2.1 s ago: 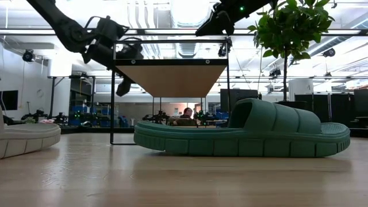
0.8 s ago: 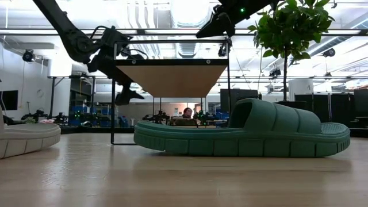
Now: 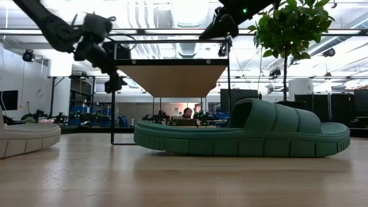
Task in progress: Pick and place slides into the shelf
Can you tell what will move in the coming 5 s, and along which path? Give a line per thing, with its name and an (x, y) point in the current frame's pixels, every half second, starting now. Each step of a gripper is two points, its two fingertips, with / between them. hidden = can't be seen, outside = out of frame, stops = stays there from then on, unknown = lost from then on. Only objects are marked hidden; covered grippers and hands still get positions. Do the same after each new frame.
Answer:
robot's left gripper: (126, 63)/(126, 75) (121, 47)/(124, 58) (121, 47)/(125, 58) (122, 50)/(125, 60) (122, 50)/(125, 61) (122, 50)/(125, 61) (122, 50)/(125, 61) (122, 50)/(125, 61) (132, 47)/(134, 54) (128, 35)/(127, 35) (129, 35)/(126, 30)
robot's right gripper: (200, 40)/(200, 39) (208, 66)/(208, 65) (210, 75)/(210, 75) (209, 83)/(209, 83) (211, 83)/(211, 83) (211, 83)/(211, 83) (211, 74)/(211, 74) (206, 61)/(207, 60) (214, 10)/(213, 13) (238, 3)/(236, 6) (279, 20)/(275, 25)

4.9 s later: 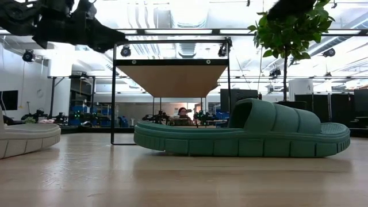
green slide sandal: (243, 131) (243, 131) (243, 131) (243, 131) (243, 131) (243, 131) (241, 132) (236, 123) (231, 93) (204, 30) (170, 0)
robot's left gripper: (128, 32)/(125, 27) (132, 44)/(130, 39) stops
robot's right gripper: (269, 14)/(266, 18) (285, 46)/(288, 54) (272, 72)/(280, 84) (278, 82)/(291, 99) (285, 100)/(299, 114) (277, 108)/(289, 121) (279, 119)/(282, 123) (277, 108)/(277, 108) (255, 39)/(256, 39) outside outside

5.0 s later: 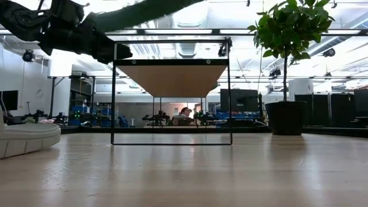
green slide sandal: (170, 0) (173, 10) (177, 20) (181, 33) (184, 49) (184, 56) (184, 62) (184, 66) (185, 71) stops
robot's left gripper: (132, 47)/(129, 42) (132, 47)/(129, 42) (132, 45)/(129, 42) (129, 36)/(126, 33) (127, 31)/(124, 29) (128, 34)/(125, 31) (128, 34)/(125, 32) (128, 37)/(125, 34) stops
robot's right gripper: outside outside outside (195, 7)/(195, 7) (191, 28)/(191, 28) (196, 38)/(196, 38) (196, 52)/(196, 52) (196, 62)/(196, 62) (200, 64)/(200, 64) (202, 67)/(202, 68) (204, 62)/(207, 66)

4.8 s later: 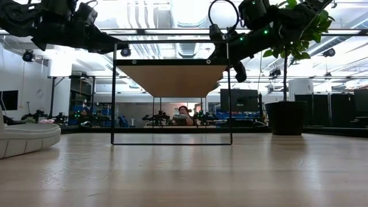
robot's right gripper: (203, 66)/(203, 67) (204, 40)/(208, 48) (211, 30)/(211, 30) (217, 62)/(217, 57) (222, 71)/(221, 63) (222, 77)/(220, 69) (220, 78)/(218, 71) (219, 80)/(217, 73) (214, 83)/(212, 77) (215, 80)/(215, 79) (218, 77)/(218, 76)

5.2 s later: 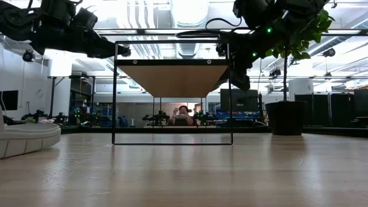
robot's right gripper: (218, 78)/(218, 77) (218, 80)/(218, 77) (219, 82)/(220, 74) (225, 77)/(226, 68) (220, 52)/(223, 49) (203, 61)/(203, 60) (205, 66)/(205, 66) (210, 73)/(210, 73) (209, 74)/(209, 74) (194, 70)/(194, 70) (187, 71)/(187, 71)

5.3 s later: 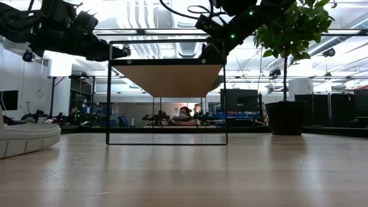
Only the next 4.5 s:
robot's left gripper: (126, 46)/(122, 43) (126, 45)/(123, 43) (126, 45)/(123, 43) (126, 45)/(123, 43) (126, 45)/(123, 43) (126, 44)/(123, 42) (125, 44)/(120, 29) outside outside outside
robot's right gripper: (190, 70)/(190, 70) (191, 70)/(191, 70) (186, 63)/(186, 62) (171, 19)/(172, 20) outside (248, 19)/(247, 20) (249, 26)/(248, 27) (248, 30)/(248, 30) (248, 36)/(248, 36) (248, 38)/(248, 38)

